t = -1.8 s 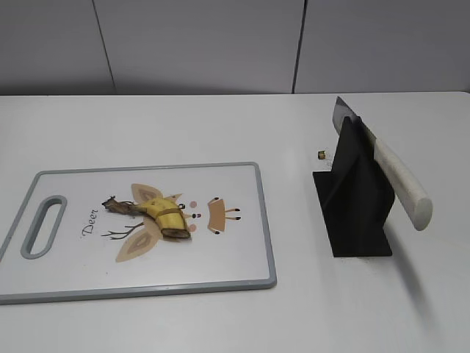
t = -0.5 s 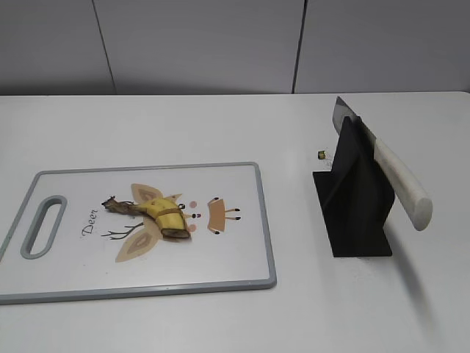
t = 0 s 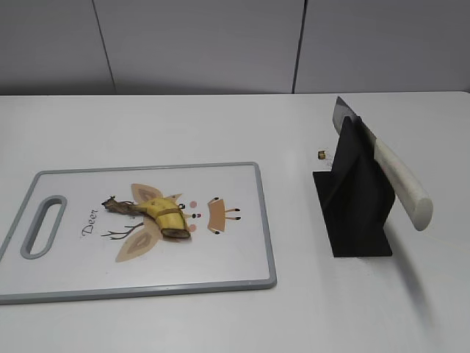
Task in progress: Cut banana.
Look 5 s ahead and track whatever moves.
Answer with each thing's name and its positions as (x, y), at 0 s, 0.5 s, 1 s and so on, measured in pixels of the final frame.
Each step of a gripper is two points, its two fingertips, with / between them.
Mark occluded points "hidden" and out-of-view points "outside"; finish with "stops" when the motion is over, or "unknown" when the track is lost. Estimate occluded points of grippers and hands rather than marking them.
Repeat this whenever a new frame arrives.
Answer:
robot's right gripper: outside outside outside outside (446, 136)/outside (407, 148)/(468, 142) (388, 174)/(443, 167) (378, 197)/(425, 191) (380, 207)/(415, 204) (388, 208)/(404, 207) (396, 191)/(412, 191)

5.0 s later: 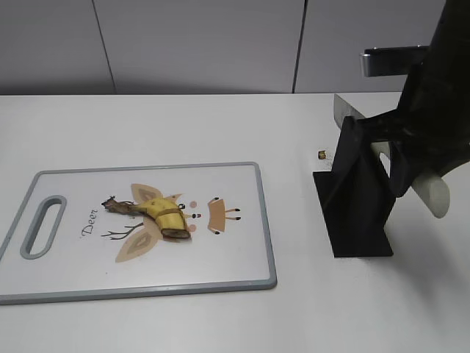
white-handled knife: (390, 152) (400, 109) (387, 63) (355, 38) (269, 82) (216, 121) (197, 125) (194, 132) (196, 149) (197, 167) (194, 174)
robot's left gripper: outside outside outside outside outside (44, 81)/(45, 132) (93, 119)/(91, 161) (98, 146)/(98, 148) (118, 171)/(118, 171) (123, 197)/(123, 197) (124, 207)/(124, 208)
robot's right gripper: (397, 189)/(413, 189) (406, 147)/(423, 147) (409, 83)/(426, 83) (399, 84)/(409, 76) (340, 106)/(342, 98) (296, 135)/(295, 126) (274, 136)/(273, 128) (268, 142)/(266, 133) (267, 147)/(265, 139) (257, 159)/(256, 150) (254, 165)/(254, 156)

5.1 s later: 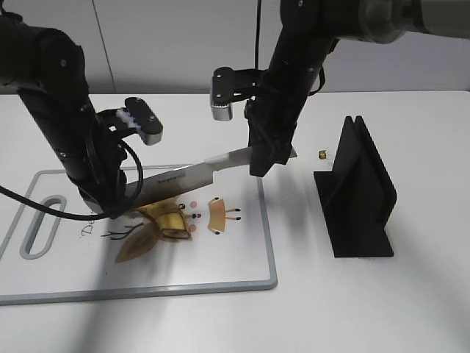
white-handled knife: (193, 176) (192, 188) (193, 190) (185, 163) (178, 141) (171, 121) (174, 102) (201, 75) (246, 17) (310, 33) (386, 83)
banana piece with stem: (155, 215) (155, 215) (155, 215) (145, 200) (141, 197) stops
robot's left gripper: (124, 208)/(124, 209) (127, 218)/(127, 219) (128, 226)/(128, 226) (112, 194)/(112, 195) (98, 172)/(98, 173) (81, 148)/(82, 150) (67, 108)/(81, 149) outside/(33, 125) outside outside outside
robot's right gripper: (254, 167)/(254, 157) (252, 179)/(252, 169) (254, 186)/(254, 177) stops

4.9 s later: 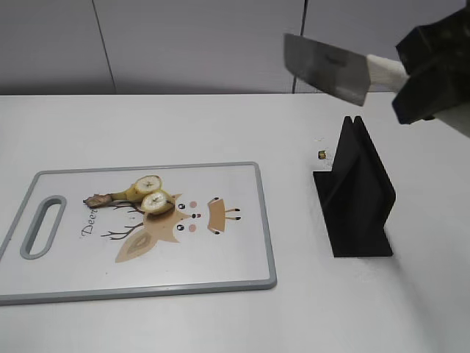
white-handled knife: (385, 80) (393, 96) (401, 112) (405, 129) (393, 146) (381, 164) (379, 168) stops

